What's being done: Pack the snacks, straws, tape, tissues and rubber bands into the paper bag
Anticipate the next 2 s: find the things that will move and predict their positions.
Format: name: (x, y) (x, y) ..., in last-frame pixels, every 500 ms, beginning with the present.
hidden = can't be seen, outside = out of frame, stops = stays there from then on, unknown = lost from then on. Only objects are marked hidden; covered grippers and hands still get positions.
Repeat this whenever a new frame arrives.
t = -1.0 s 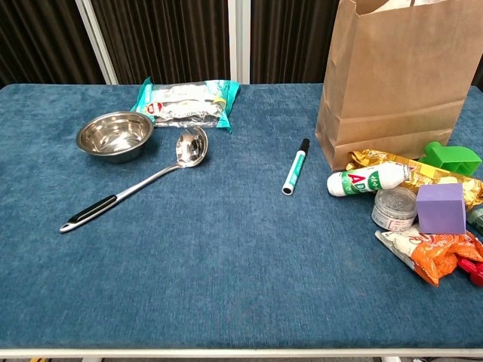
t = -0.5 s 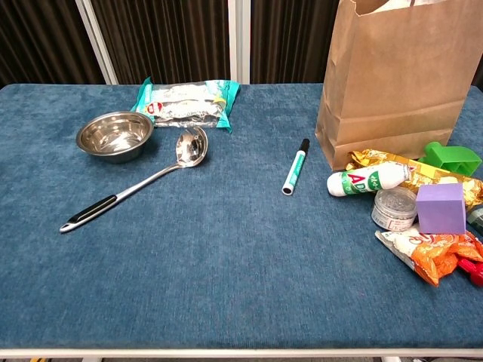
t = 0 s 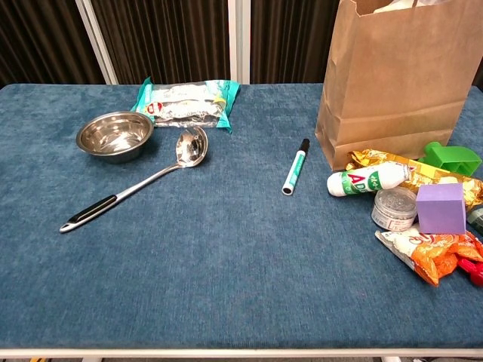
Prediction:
clear packet of rubber bands: hidden (404, 9) (391, 32) stops

